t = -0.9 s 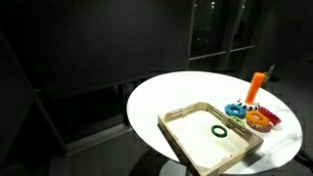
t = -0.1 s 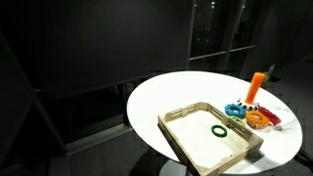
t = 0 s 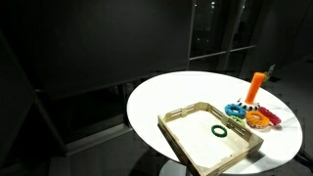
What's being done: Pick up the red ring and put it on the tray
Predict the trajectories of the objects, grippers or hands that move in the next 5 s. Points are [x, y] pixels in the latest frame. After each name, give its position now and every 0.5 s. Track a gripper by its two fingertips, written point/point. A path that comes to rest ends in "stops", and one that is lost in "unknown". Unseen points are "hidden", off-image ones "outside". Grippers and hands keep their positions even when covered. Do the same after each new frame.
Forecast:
red ring: [269, 116] [269, 116] [269, 116] [269, 116] [269, 116] [269, 116] [269, 116] [269, 115] [267, 113] [261, 105] [252, 98]
gripper: outside outside/[301, 55] [301, 69]/[283, 72] [301, 69]/[283, 72] [296, 81]/[278, 85] [282, 97]/[264, 100] [271, 106]/[254, 109] [265, 110]/[253, 112] [260, 110]/[255, 110] [255, 102]/[250, 103] [247, 94]/[242, 94]

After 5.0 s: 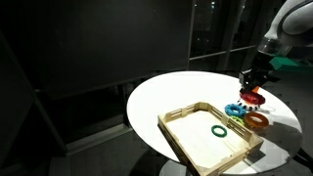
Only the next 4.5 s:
red ring: [252, 98] [252, 97] [252, 98] [246, 97] [229, 97] [214, 104] [213, 114] [210, 127] [209, 130] [209, 130]
gripper: [247, 94]/[242, 94] [246, 93]/[241, 93] [246, 94]/[242, 94] [242, 94]/[237, 94] [224, 92]/[220, 93] [208, 101]/[204, 102] [207, 112]/[204, 115] [209, 115]/[203, 121] [213, 108]/[202, 116] [226, 97]/[214, 104]

